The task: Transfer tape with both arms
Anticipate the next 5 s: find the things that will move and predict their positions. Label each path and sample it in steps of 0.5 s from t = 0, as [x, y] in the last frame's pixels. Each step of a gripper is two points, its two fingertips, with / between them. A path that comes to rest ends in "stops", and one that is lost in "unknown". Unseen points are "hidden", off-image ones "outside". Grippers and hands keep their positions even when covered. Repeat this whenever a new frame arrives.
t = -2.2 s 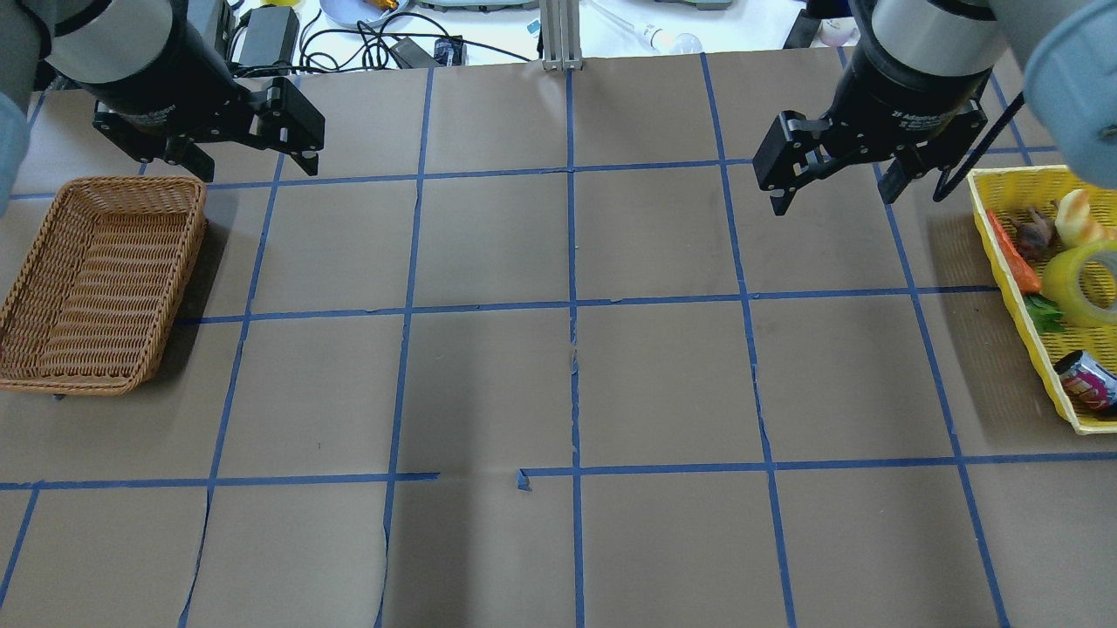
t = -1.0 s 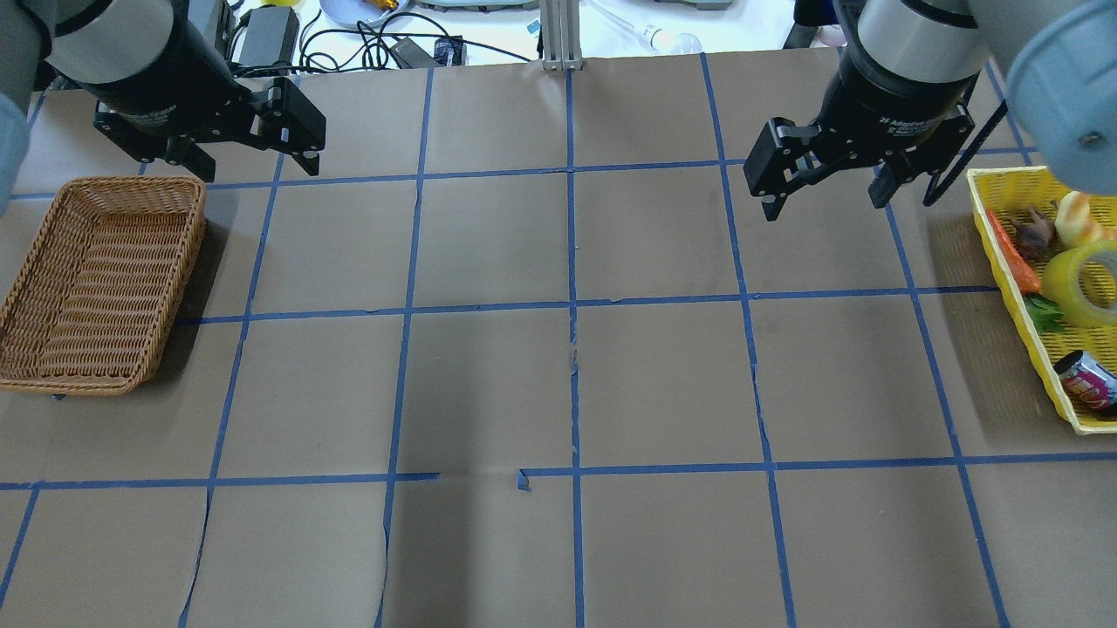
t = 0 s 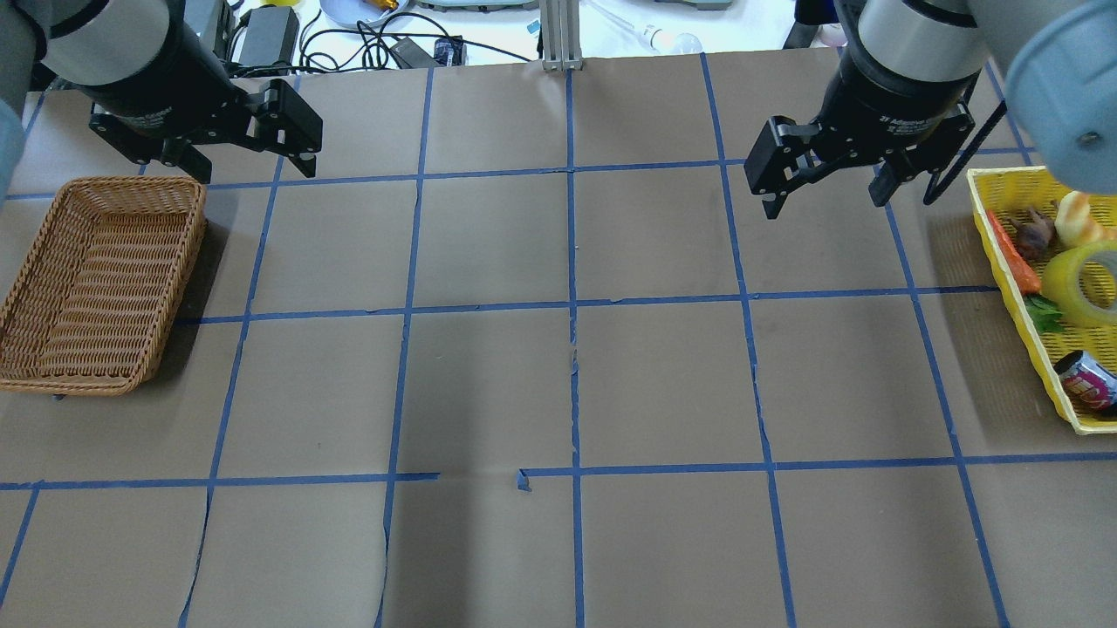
robot's right gripper: [772, 210]/[871, 199] [773, 209]/[872, 199] [774, 210]/[873, 199] [775, 208]/[874, 198] [775, 208]/[873, 198] [776, 207]/[874, 197] [846, 171]/[946, 169] [964, 151]/[1067, 153] [1115, 161]/outside [1089, 193]/outside [1051, 221]/outside

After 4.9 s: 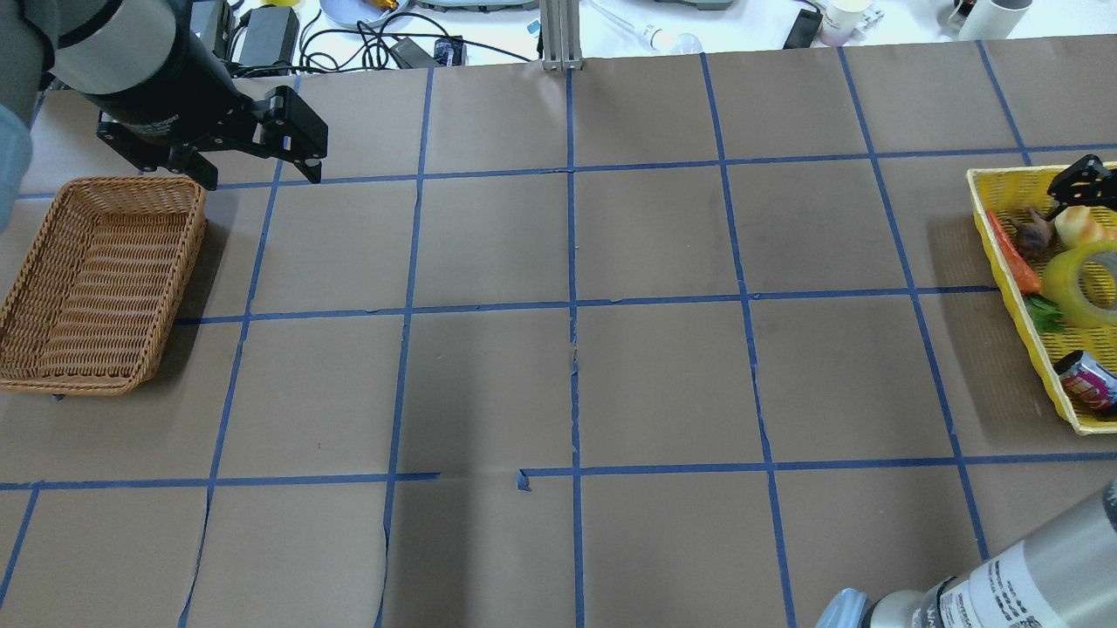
yellow tape roll: [1089, 284] [1089, 284] [1086, 279] [1009, 260] [910, 237] [810, 213] [667, 275] [563, 324] [556, 339] stops
robot's left gripper: [219, 182]/[314, 173] [218, 182]/[313, 173] [218, 182]/[313, 173] [218, 181]/[313, 173] [218, 182]/[313, 173] [217, 181]/[312, 173] [200, 178]/[295, 169] [182, 177]/[278, 166] [177, 177]/[272, 166] [181, 183]/[274, 172] [336, 208]/[414, 199]
robot's right gripper: [1058, 215]/outside [1040, 232]/[1102, 264] [1044, 238]/[1097, 262] [1068, 237]/[1084, 243] [1028, 196]/[1048, 200] [777, 187]/[791, 196] [589, 236]/[599, 247] [529, 299]/[540, 308] [527, 290]/[563, 318] [625, 186]/[688, 222] [743, 172]/[829, 186]

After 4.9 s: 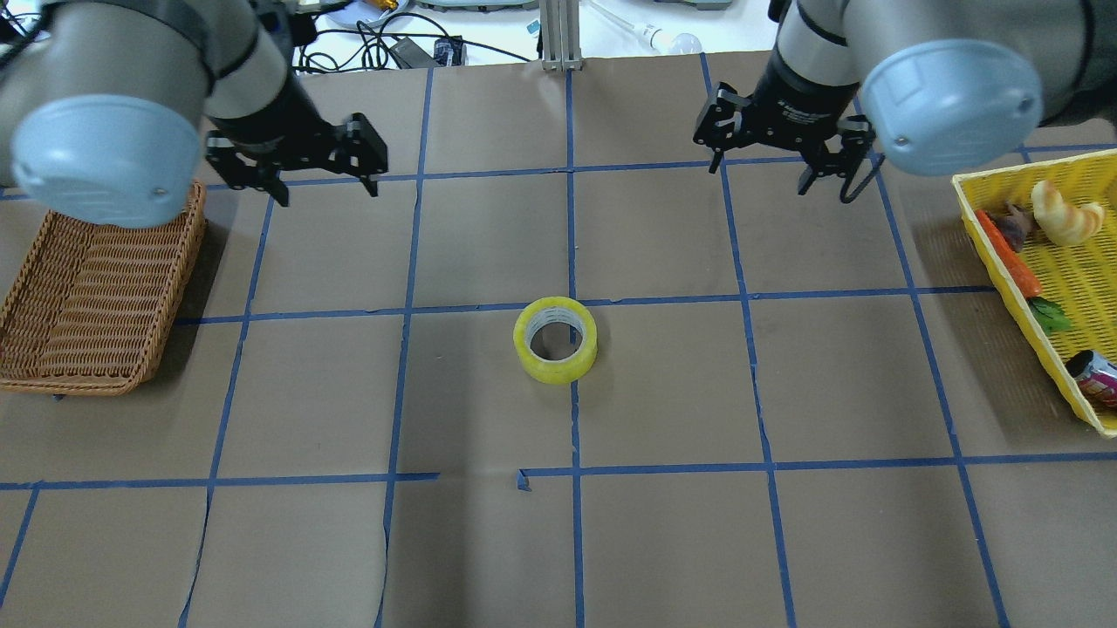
yellow tape roll: [555, 340] [555, 340] [555, 340] [555, 340] [507, 298] [434, 233] [350, 205] [252, 228] [153, 251] [126, 266] [136, 267]
robot's left gripper: [290, 200]/[371, 189] [446, 262]/[516, 260] [480, 313]/[544, 313] [490, 321]/[548, 319] [514, 325]/[533, 323] [452, 247]/[468, 247] [263, 202]/[278, 200] [125, 232]/[139, 232] [71, 246]/[84, 248] [91, 258]/[105, 261] [100, 198]/[152, 211]
robot's right gripper: [718, 167]/[799, 188] [792, 191]/[885, 197] [795, 208]/[889, 211] stops

